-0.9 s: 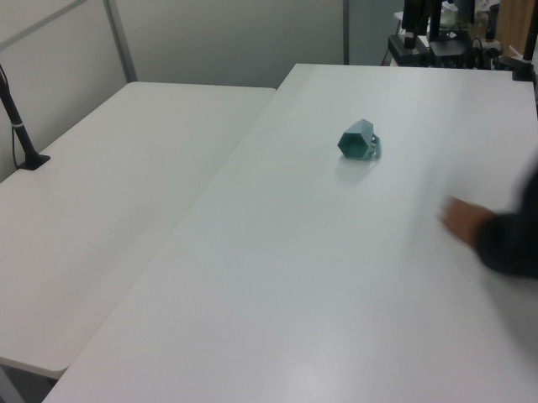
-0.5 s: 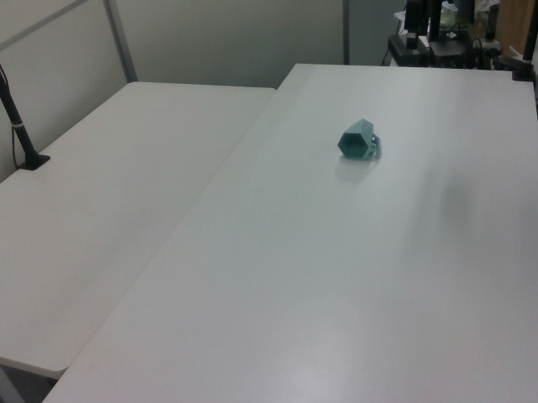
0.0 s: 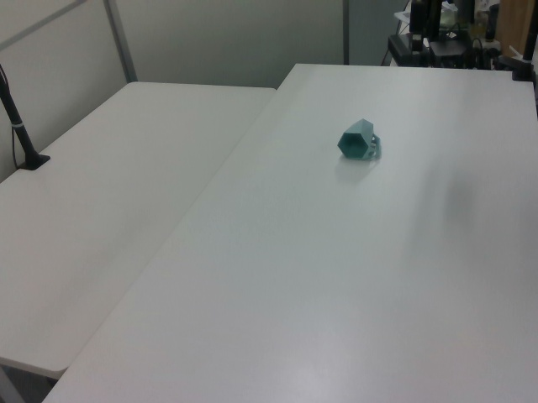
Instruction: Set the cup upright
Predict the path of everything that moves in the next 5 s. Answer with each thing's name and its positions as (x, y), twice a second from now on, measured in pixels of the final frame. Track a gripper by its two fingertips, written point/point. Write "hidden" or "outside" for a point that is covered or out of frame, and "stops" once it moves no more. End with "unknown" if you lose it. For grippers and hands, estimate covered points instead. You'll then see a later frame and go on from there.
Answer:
teal hexagonal cup: (359, 140) (359, 140) (359, 140) (359, 140) (359, 140) (359, 140) (359, 140) (359, 140) (359, 140) (359, 139) (356, 128)
gripper: (425, 36)/(416, 49) (414, 34)/(404, 46) (393, 43)/(382, 61) (376, 58)/(368, 87) (359, 81)/(352, 116) (352, 103)/(345, 138) (355, 105)/(349, 139) (361, 107)/(356, 140) (364, 113)/(361, 136) (359, 120)/(359, 123) (359, 119)/(358, 122)

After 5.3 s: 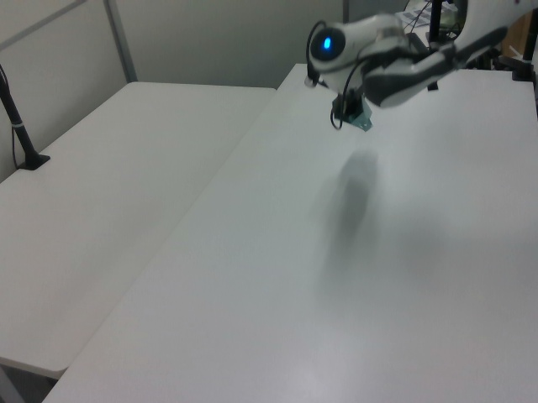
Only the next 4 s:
teal hexagonal cup: (352, 111) (362, 117) (373, 148) (374, 171) (372, 182) stops
gripper: (359, 98)/(358, 101) (368, 110)/(367, 112) (387, 136)/(385, 138) (380, 166)/(378, 167) (379, 172)/(376, 175) (383, 166)/(372, 177) (391, 131)/(373, 148) (406, 69)/(387, 82) (425, 39)/(415, 53)

